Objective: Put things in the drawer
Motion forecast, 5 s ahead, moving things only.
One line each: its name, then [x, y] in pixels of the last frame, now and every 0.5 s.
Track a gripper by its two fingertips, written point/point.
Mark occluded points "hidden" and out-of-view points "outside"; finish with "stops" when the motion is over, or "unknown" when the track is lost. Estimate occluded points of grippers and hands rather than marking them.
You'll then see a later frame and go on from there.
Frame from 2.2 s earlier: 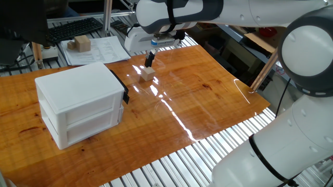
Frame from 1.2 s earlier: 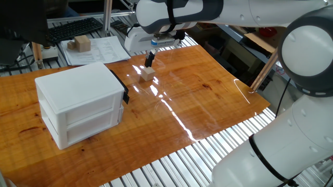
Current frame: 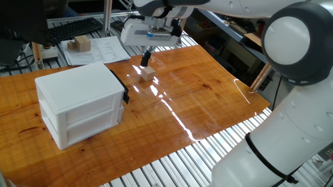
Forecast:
gripper: [144, 66]/[144, 66] [140, 66]/[140, 66] [139, 66]/[139, 66] [137, 66]/[137, 66] [137, 66]/[137, 66] [137, 66]/[137, 66] [137, 66]/[137, 66] [131, 66]/[131, 66] [127, 68]/[127, 68] [123, 69]/[123, 69] [123, 69]/[123, 69]

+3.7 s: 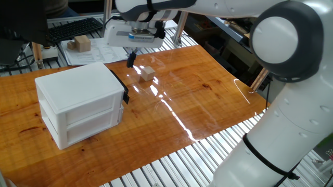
gripper: [130, 67]/[130, 67] [126, 68]/[126, 68] [123, 69]/[123, 69] [123, 69]/[123, 69] [123, 69]/[123, 69] [132, 69]/[111, 72] [133, 69]/[114, 72] [134, 69]/[115, 72] [135, 72]/[116, 75] [135, 76]/[116, 80] [136, 77]/[118, 80]

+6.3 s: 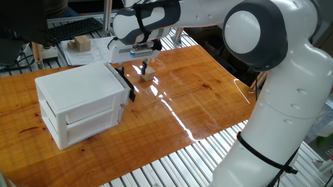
white plastic drawer with black handle: [91, 92] [93, 91] [97, 90] [100, 89] [102, 88] [104, 87] stops
gripper: [141, 75]/[123, 78] [144, 74]/[126, 77] [147, 73]/[129, 77] [150, 72]/[132, 76] [150, 72]/[133, 76] [151, 69]/[134, 73] [152, 67]/[135, 71] [150, 65]/[133, 69] [151, 60]/[134, 64] [152, 56]/[136, 60] [153, 56]/[137, 59]

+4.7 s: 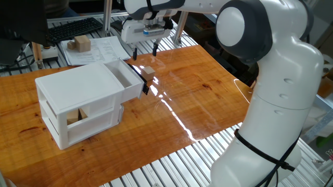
gripper: [153, 56]/[136, 60] [153, 56]/[136, 59] [154, 56]/[136, 58] [154, 57]/[136, 58] [153, 55]/[135, 56] [153, 53]/[136, 54] [154, 54]/[138, 56] [156, 56]/[141, 59] [155, 61]/[141, 64] [155, 65]/[141, 68] [154, 69]/[141, 72]

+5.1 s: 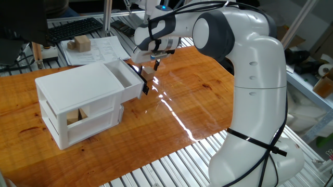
wooden cube: [148, 74] [148, 74] [148, 74] [147, 74] [147, 73] [147, 73] [147, 72] [147, 68] [147, 66] [148, 63] [148, 61]
gripper: [154, 70]/[140, 74] [153, 72]/[140, 75] [153, 72]/[140, 75] [153, 72]/[140, 75] [153, 72]/[140, 75] [150, 72]/[143, 74] [150, 71]/[142, 73] [150, 70]/[142, 71] [151, 65]/[142, 66] [151, 62]/[143, 63] [152, 60]/[143, 61]

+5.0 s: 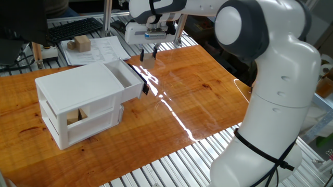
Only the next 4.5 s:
wooden cube: [148, 61] [149, 60] [148, 59] [148, 59] [148, 58] [147, 59] [143, 57] [139, 58] [134, 61] [129, 64]
gripper: [152, 60]/[143, 60] [153, 58]/[143, 59] [153, 58]/[143, 58] [153, 57]/[143, 58] [152, 56]/[143, 58] [151, 57]/[142, 58] [148, 56]/[138, 57] [145, 56]/[134, 57] [140, 59]/[129, 59] [135, 63]/[124, 63]

